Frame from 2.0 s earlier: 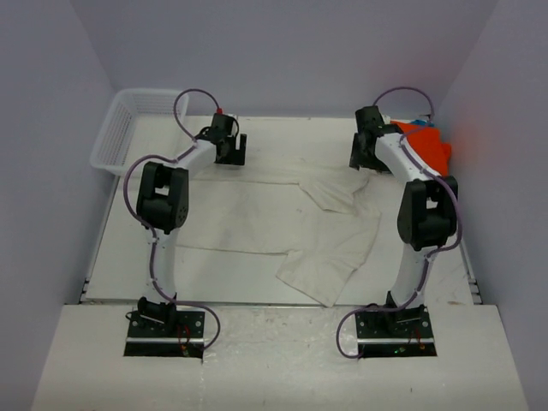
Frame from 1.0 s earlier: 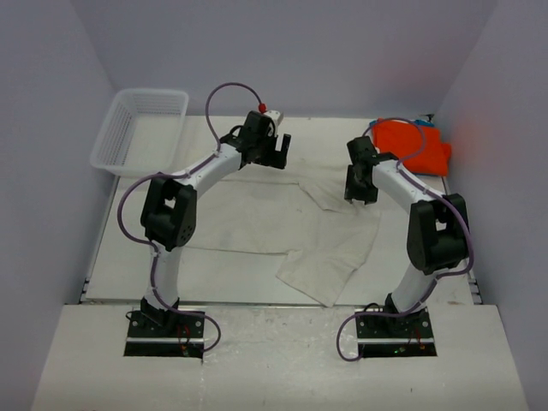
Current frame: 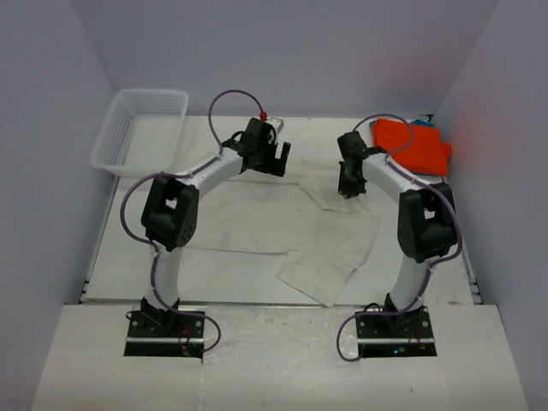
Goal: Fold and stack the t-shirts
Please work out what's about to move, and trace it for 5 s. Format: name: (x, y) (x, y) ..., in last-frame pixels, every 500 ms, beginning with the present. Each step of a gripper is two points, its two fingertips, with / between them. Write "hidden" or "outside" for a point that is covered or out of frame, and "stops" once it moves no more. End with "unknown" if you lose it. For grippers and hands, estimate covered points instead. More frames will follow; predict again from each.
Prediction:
robot's left gripper: (261, 166)/(284, 172) (268, 176)/(291, 183) (278, 180)/(299, 188) (291, 186)/(310, 197) (306, 185)/(319, 195) (313, 184)/(324, 194) (330, 182)/(341, 193) (329, 187)/(339, 199) (327, 192)/(328, 192) (325, 170)/(325, 170) (324, 172)/(333, 181)
robot's right gripper: (347, 197)/(347, 197) (340, 169)/(340, 169) (343, 154)/(343, 154) (338, 149)/(350, 152) (357, 142)/(373, 146) (370, 137)/(387, 142) (372, 142)/(389, 147) (377, 145)/(394, 150) (376, 148)/(393, 153) (374, 153)/(391, 157) (374, 154)/(391, 158)

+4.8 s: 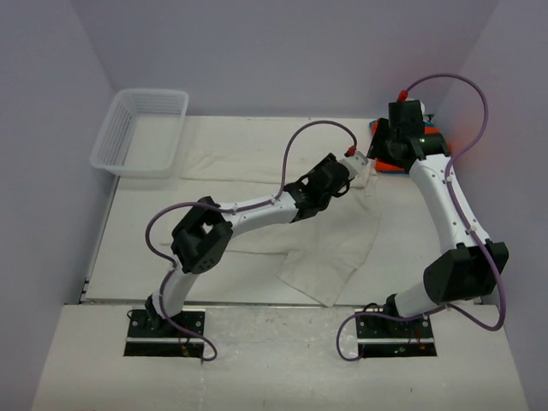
robot's left gripper: (322, 168)/(332, 178) (325, 179)/(332, 187) (321, 187)/(328, 195) (321, 190)/(327, 197) (321, 190)/(324, 193) (319, 190)/(319, 190) (313, 184)/(313, 184) (306, 197)/(306, 197) (305, 204)/(305, 204) (297, 203)/(307, 213) (305, 191)/(320, 204)
robot's right gripper: (373, 154)/(389, 159) (401, 143)/(417, 150) (419, 144)/(436, 152) (419, 145)/(436, 153) (417, 146)/(434, 154) (416, 146)/(433, 154) (412, 149)/(428, 157) (400, 150)/(417, 156) (397, 153)/(414, 159) (371, 179)/(391, 185) (365, 165)/(369, 166)

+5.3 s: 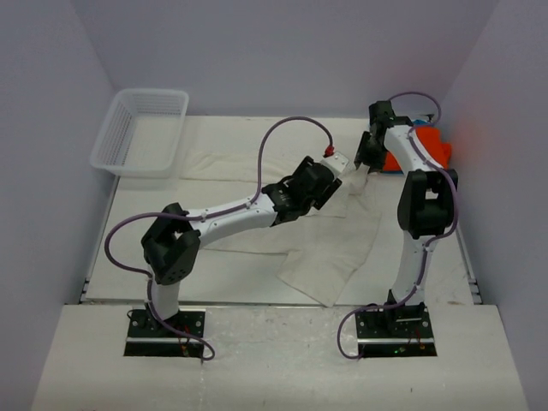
robot's left gripper: (303, 177)/(320, 190) (284, 159)/(302, 169) (286, 159)/(304, 170) (298, 177)/(314, 188) (313, 190)/(327, 203) (305, 188)/(321, 200) (287, 152)/(304, 162) (272, 160)/(289, 167) (270, 165)/(287, 172) (272, 163)/(289, 170) (271, 161)/(288, 168)
robot's right gripper: (359, 169)/(368, 172) (363, 165)/(373, 168) (365, 171)/(365, 171) (372, 164)/(372, 164) (370, 157)/(379, 159) (363, 159)/(377, 163) (348, 193)/(361, 197) (342, 203)/(352, 206) (343, 210)/(351, 212) (340, 211)/(349, 215) (338, 211)/(346, 216)

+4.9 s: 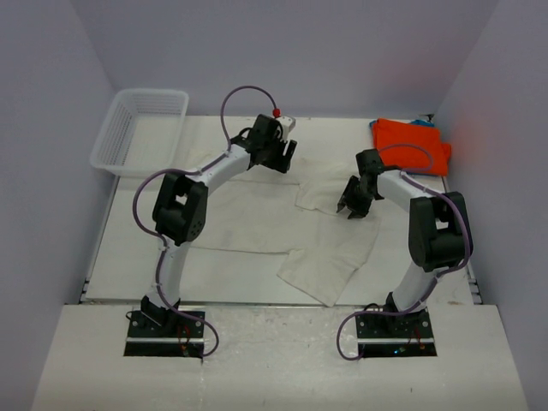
robot's left gripper: (272, 161)/(289, 168) (269, 156)/(287, 163) (271, 157)/(289, 163) (273, 160)/(290, 165) (273, 159)/(290, 165) (274, 158)/(291, 164) (273, 153)/(290, 159) (273, 150)/(291, 155) (272, 147)/(289, 153) (267, 148)/(285, 153) (266, 147)/(283, 152)
robot's right gripper: (338, 211)/(348, 216) (339, 215)/(347, 220) (339, 200)/(348, 207) (339, 214)/(344, 220) (345, 220)/(348, 226) (344, 209)/(348, 215) (346, 209)/(349, 214) (345, 209)/(349, 214) (345, 210)/(349, 214) (344, 212)/(345, 213) (345, 222)/(345, 222)

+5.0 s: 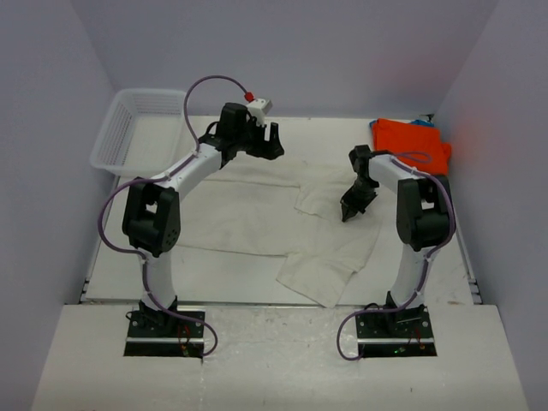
white t-shirt: (277, 218) (279, 223) (279, 223) (278, 223) (274, 221) (267, 218) (260, 217) stops
robot's left gripper: (266, 147)/(283, 152) (266, 149)/(284, 154) (268, 164)/(269, 164) (261, 163)/(261, 163) (246, 167)/(246, 167) (235, 168)/(235, 168) (227, 167)/(227, 167) (225, 168)/(225, 168) (246, 159)/(246, 159) (246, 142)/(246, 142) (246, 137)/(246, 137)
robot's right gripper: (345, 221)/(345, 221) (350, 227)/(351, 228) (337, 157)/(337, 157) (332, 177)/(332, 177) (341, 159)/(341, 159) (342, 157)/(342, 157) (342, 159)/(342, 159) (340, 165)/(340, 165) (314, 173)/(314, 173) (315, 169)/(315, 169) (323, 178)/(323, 178)

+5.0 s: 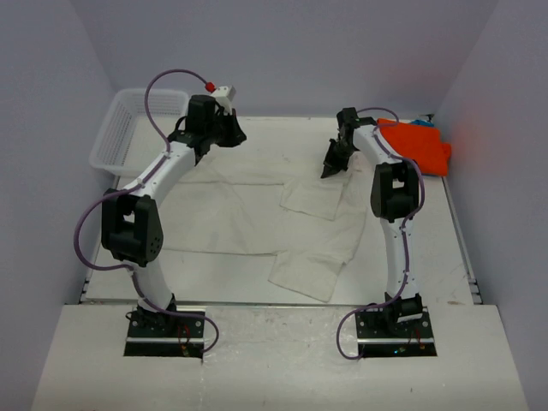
robot's left gripper: (246, 137)/(246, 137) (248, 145)/(248, 145) (250, 153)/(250, 153) (248, 159)/(249, 159) (247, 169)/(248, 169) (250, 182)/(251, 182) (245, 183)/(246, 183) (245, 185)/(246, 185) (245, 184)/(246, 185) (243, 190)/(245, 190) (227, 206)/(239, 206)
robot's right gripper: (323, 178)/(323, 178) (325, 182)/(325, 182) (336, 180)/(336, 180) (329, 153)/(335, 155) (326, 234)/(339, 236) (321, 296)/(333, 298) (321, 304)/(334, 308) (324, 306)/(332, 307) (322, 305)/(323, 305) (323, 302)/(323, 302) (317, 274)/(317, 274)

